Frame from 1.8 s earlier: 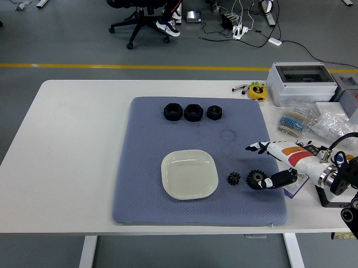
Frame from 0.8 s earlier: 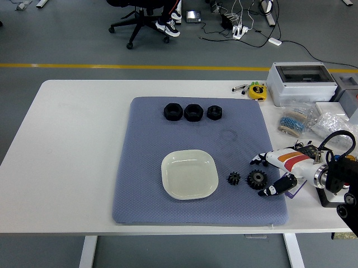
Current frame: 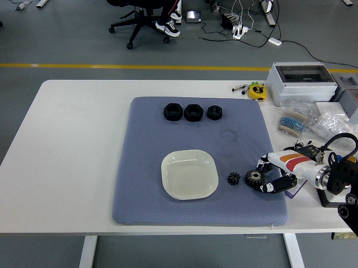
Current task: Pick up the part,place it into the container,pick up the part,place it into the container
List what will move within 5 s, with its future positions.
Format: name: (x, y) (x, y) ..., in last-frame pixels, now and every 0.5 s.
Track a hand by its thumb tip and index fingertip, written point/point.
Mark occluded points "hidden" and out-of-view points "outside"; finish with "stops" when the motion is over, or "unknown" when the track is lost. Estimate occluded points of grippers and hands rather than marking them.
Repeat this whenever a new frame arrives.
large black gear: (255, 178) (252, 175) (229, 168) (206, 164) (186, 180) (187, 195) stops
five-fingered robot hand: (255, 188)/(257, 169) (251, 182)/(253, 164) (230, 174)/(231, 156) (208, 171)/(209, 153) (186, 181)/(184, 156) (202, 173)/(194, 130) (226, 166)/(225, 134) (229, 178)/(232, 157) (228, 183)/(230, 168) (230, 185)/(233, 170) (232, 185)/(236, 171)

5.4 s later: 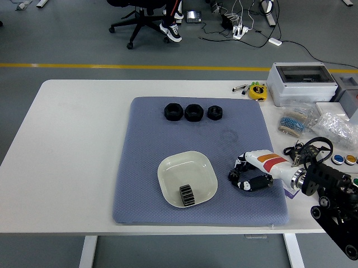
small black gear: (234, 176) (234, 170) (213, 160) (186, 158) (173, 167) (168, 173) stops
five-fingered robot hand: (233, 183)/(235, 170) (233, 176)/(235, 164) (212, 167)/(214, 154) (186, 166)/(188, 152) (180, 171)/(177, 151) (192, 164)/(182, 130) (224, 129)/(224, 99) (263, 99)/(266, 86) (314, 90)/(302, 85) (332, 92)/(315, 89) (333, 97)/(317, 94)

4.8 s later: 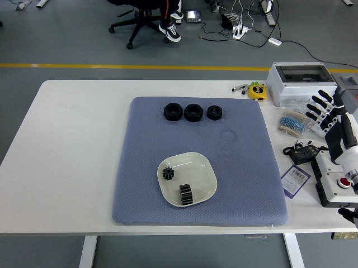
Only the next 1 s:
five-fingered robot hand: (336, 94)/(319, 91) (329, 102)/(312, 99) (327, 104)/(311, 103)

